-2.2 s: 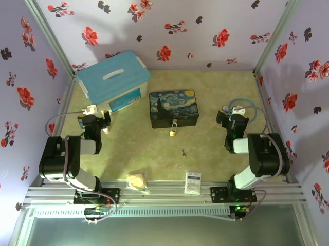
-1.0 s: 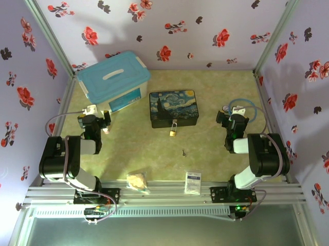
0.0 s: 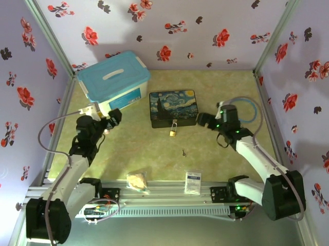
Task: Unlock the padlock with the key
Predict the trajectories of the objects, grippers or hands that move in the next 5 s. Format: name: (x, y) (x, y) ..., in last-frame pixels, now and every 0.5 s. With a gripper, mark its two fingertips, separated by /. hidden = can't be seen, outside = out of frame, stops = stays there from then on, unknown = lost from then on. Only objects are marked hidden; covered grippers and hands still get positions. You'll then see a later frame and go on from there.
small metal key: (184, 153) (184, 153) hidden hidden hidden (176, 146) (176, 141) (175, 138) (174, 135) (172, 128) (169, 124)
robot's left gripper: (102, 113)/(117, 109) (134, 126)/(149, 126) (143, 130)/(157, 130) (144, 130)/(158, 130) (147, 133)/(161, 133) (159, 133)/(169, 132) (167, 134)/(172, 133) (169, 134)/(173, 133) (173, 133)/(173, 133) (171, 126)/(171, 126) (167, 119)/(167, 119)
robot's right gripper: (201, 117)/(216, 120) (182, 148)/(193, 147) (183, 155)/(189, 154) (185, 154)/(186, 154) (181, 152)/(182, 152) (177, 145)/(177, 145) (175, 139)/(175, 139) (176, 139)/(176, 139) (174, 137)/(179, 138) (176, 122)/(181, 125) (172, 121)/(172, 122)

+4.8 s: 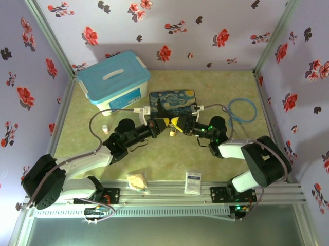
small metal key: (170, 124) (168, 124) (167, 123) (167, 123) (168, 123) (171, 124) (182, 129) (198, 136) (201, 139) stops
robot's left gripper: (169, 120)/(169, 120) (166, 119)/(166, 119) (167, 119)/(167, 119) (166, 119)/(166, 119) (167, 119)/(167, 119) (159, 121)/(169, 120) (160, 125)/(176, 126) (167, 136)/(181, 138) (167, 129)/(178, 132) (172, 132)/(178, 135) (174, 132)/(178, 133)
robot's right gripper: (172, 121)/(173, 123) (170, 123)/(170, 124) (169, 124)/(169, 125) (170, 123)/(170, 124) (170, 124)/(170, 124) (173, 125)/(173, 125) (189, 129)/(190, 129) (201, 136)/(202, 136) (203, 139)/(203, 139) stops

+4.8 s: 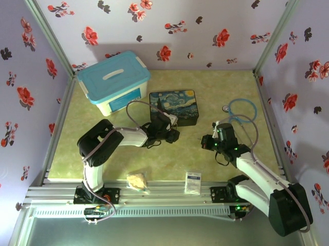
small metal key: (201, 139) (198, 140) (196, 140) (194, 139) (192, 138) (191, 137) (188, 136) (186, 135) (184, 134) stops
brass padlock: (174, 130) (178, 128) (178, 128) (178, 127) (178, 126) (177, 125) stops
robot's left gripper: (173, 132)/(178, 134) (177, 130)/(180, 131) (176, 131)/(181, 132) (179, 129)/(181, 129) (179, 129)/(181, 129) (180, 128)/(181, 128) (179, 125)/(181, 125) (179, 128)/(180, 128) (180, 125)/(181, 125) stops
robot's right gripper: (203, 140)/(203, 140) (200, 140)/(200, 140) (198, 140)/(198, 140) (197, 139)/(198, 139) (195, 139)/(195, 140) (192, 138)/(192, 138) (189, 136)/(189, 136) (188, 136)/(188, 136) (186, 135)/(186, 135) stops

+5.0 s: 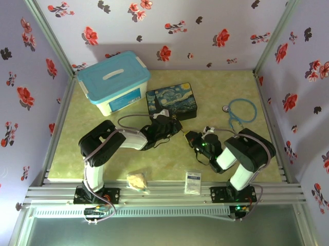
Starry Night tin box: (172, 103) (171, 103) (171, 102) (171, 101) (171, 101) (171, 102) (171, 102) (170, 101) (170, 101) (173, 103) (178, 107)
robot's left gripper: (180, 125)/(181, 124) (181, 125)/(182, 124) (181, 124)/(182, 123) (182, 123)/(183, 122) (180, 121)/(181, 120) (179, 123)/(181, 122) (180, 122)/(182, 122) (180, 123)/(181, 122) (180, 124)/(182, 124) (182, 125)/(184, 124) (182, 131)/(183, 131)
robot's right gripper: (185, 133)/(185, 133) (186, 131)/(186, 132) (186, 131)/(186, 131) (186, 129)/(186, 130) (183, 127)/(183, 127) (182, 129)/(182, 129) (182, 128)/(182, 128) (181, 127)/(181, 128) (182, 129)/(182, 129) (183, 128)/(184, 132) (188, 133)/(193, 134)

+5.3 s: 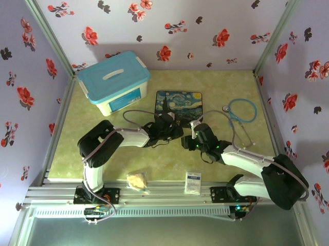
robot's right gripper: (183, 139)/(189, 138) (181, 142)/(186, 139) (180, 137)/(183, 136) (179, 138)/(185, 135) (186, 142)/(194, 139) (179, 141)/(186, 137) (179, 137)/(183, 136) (181, 138)/(182, 137) (181, 139)/(185, 138) (185, 143)/(191, 139) (175, 140)/(180, 136)

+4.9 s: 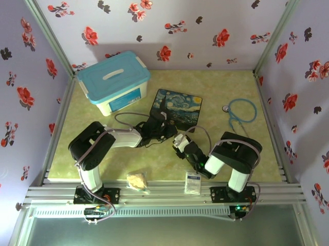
robot's left gripper: (176, 132)/(177, 131) (176, 131)/(177, 130) (176, 129)/(177, 128) (177, 129)/(178, 128) (175, 132)/(177, 130) (172, 133)/(174, 132) (168, 132)/(170, 131) (166, 132)/(170, 132) (164, 136)/(169, 137) (165, 139)/(167, 139) (165, 137)/(167, 138)
robot's right gripper: (176, 141)/(181, 137) (177, 135)/(179, 134) (177, 133)/(178, 133) (177, 134)/(177, 134) (175, 137)/(175, 137) (175, 140)/(181, 138) (180, 127)/(187, 127) (182, 131)/(189, 131) (183, 131)/(189, 132) stops

